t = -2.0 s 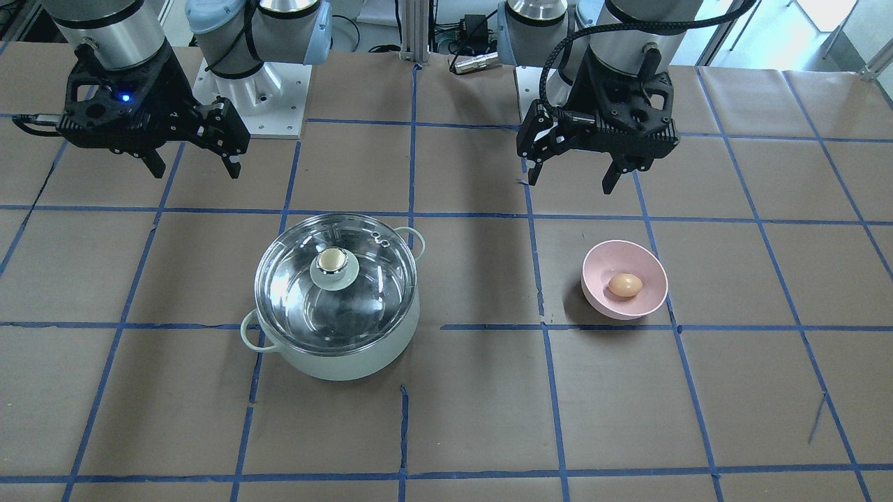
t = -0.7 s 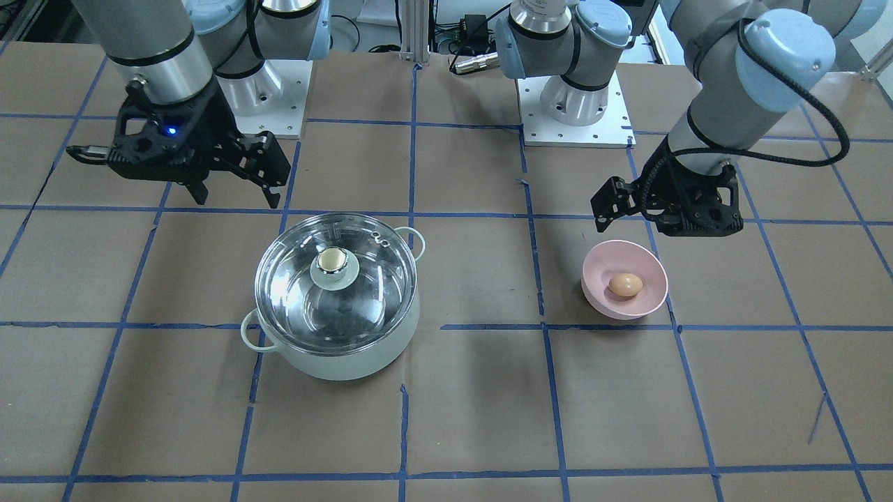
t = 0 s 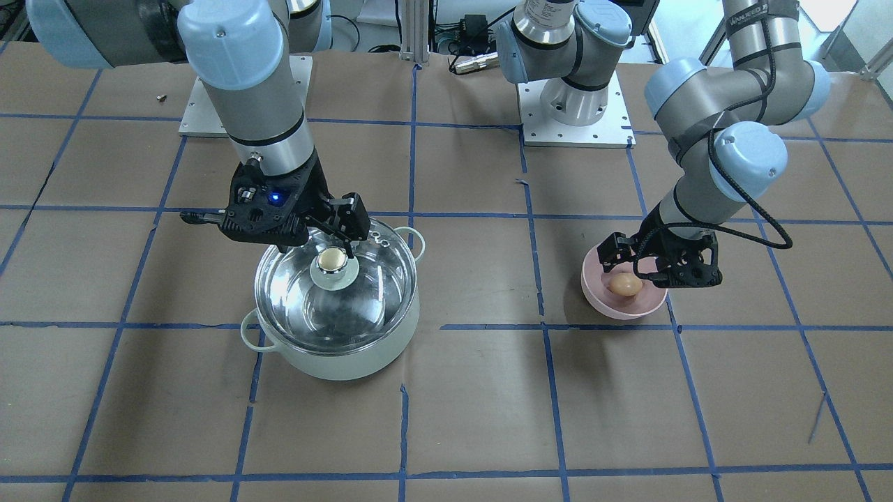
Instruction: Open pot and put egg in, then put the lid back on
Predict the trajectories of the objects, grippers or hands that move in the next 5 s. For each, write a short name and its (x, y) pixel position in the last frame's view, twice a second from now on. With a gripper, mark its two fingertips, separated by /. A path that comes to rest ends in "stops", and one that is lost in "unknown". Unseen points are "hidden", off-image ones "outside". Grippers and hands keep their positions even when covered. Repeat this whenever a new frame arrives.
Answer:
glass pot lid with knob: (336, 282) (336, 282) (336, 282) (336, 282) (267, 260) (192, 235) (144, 218) (142, 213) stops
brown egg: (625, 286) (625, 286) (625, 286) (625, 286) (624, 286) (623, 287) (622, 285) (622, 280) (605, 275) (541, 275) (384, 290)
robot's left gripper: (651, 269)/(603, 271) (637, 274)/(592, 277) (633, 277)/(589, 279) (631, 276)/(588, 281) (626, 277)/(589, 281) (618, 282)/(590, 285) (617, 282)/(591, 285) (625, 282)/(599, 285) (636, 261)/(604, 263) (558, 276)/(520, 272) (399, 295)/(363, 287)
robot's right gripper: (349, 262)/(288, 257) (353, 271)/(295, 266) (354, 273)/(303, 269) (348, 273)/(316, 271) (315, 260)/(280, 258) (176, 219)/(138, 219) (144, 202)/(104, 202) (142, 196)/(102, 196) stops

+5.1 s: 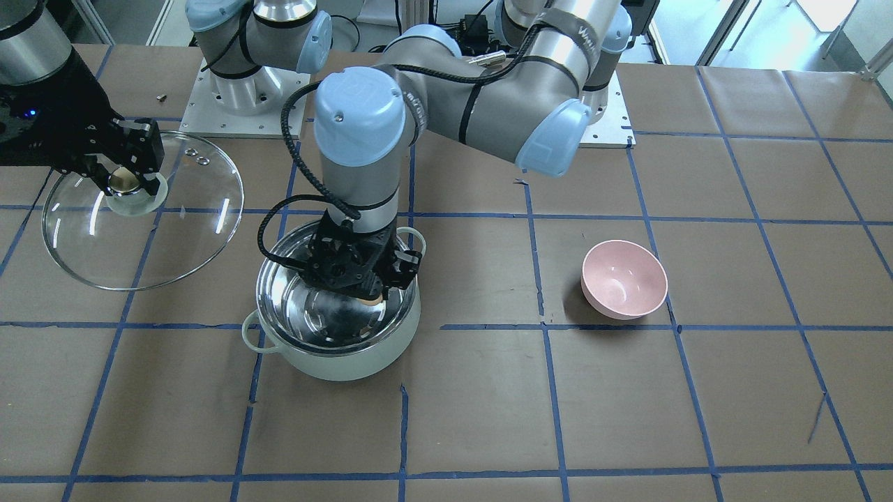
glass pot lid with knob: (144, 211) (144, 211) (145, 211) (162, 210) (208, 219) (294, 248) (330, 265) (342, 276) (333, 279) stops
brown egg: (367, 291) (363, 299) (358, 306) (374, 297) (388, 288) stops
robot's left gripper: (389, 296)/(353, 288) (364, 298)/(332, 290) (381, 281)/(331, 265) (521, 180)/(451, 166) (605, 164)/(535, 159) (614, 173)/(545, 169) stops
robot's right gripper: (144, 195)/(105, 195) (146, 194)/(106, 195) (146, 194)/(107, 195) (162, 193)/(124, 192) (272, 207)/(236, 206) (327, 237)/(292, 239) (355, 254)/(321, 258) (354, 259)/(321, 265) (344, 262)/(311, 268) stops

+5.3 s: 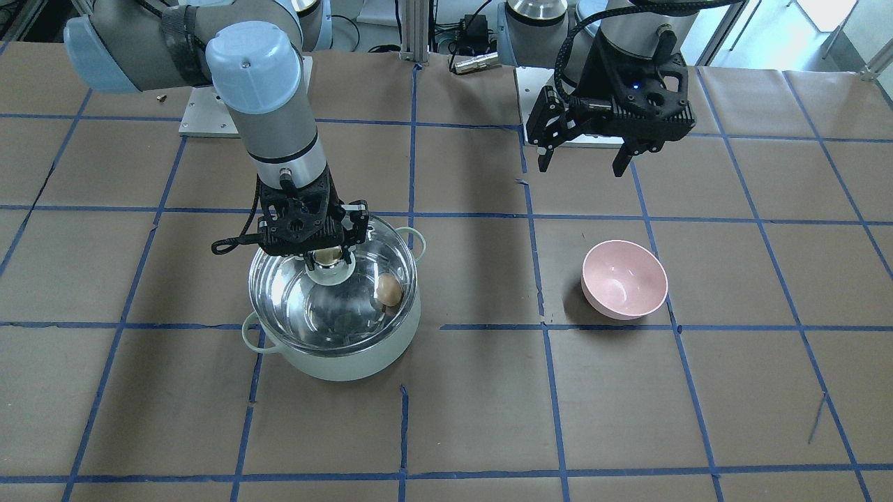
robot's right gripper: (343, 264)/(310, 270) (343, 264)/(311, 270) (343, 264)/(311, 270) (344, 265)/(311, 271) (345, 265)/(313, 271) (346, 265)/(314, 271) (346, 265)/(314, 271) (350, 264)/(308, 271) (350, 264)/(295, 273) (281, 225)/(211, 232) (222, 182)/(147, 185)

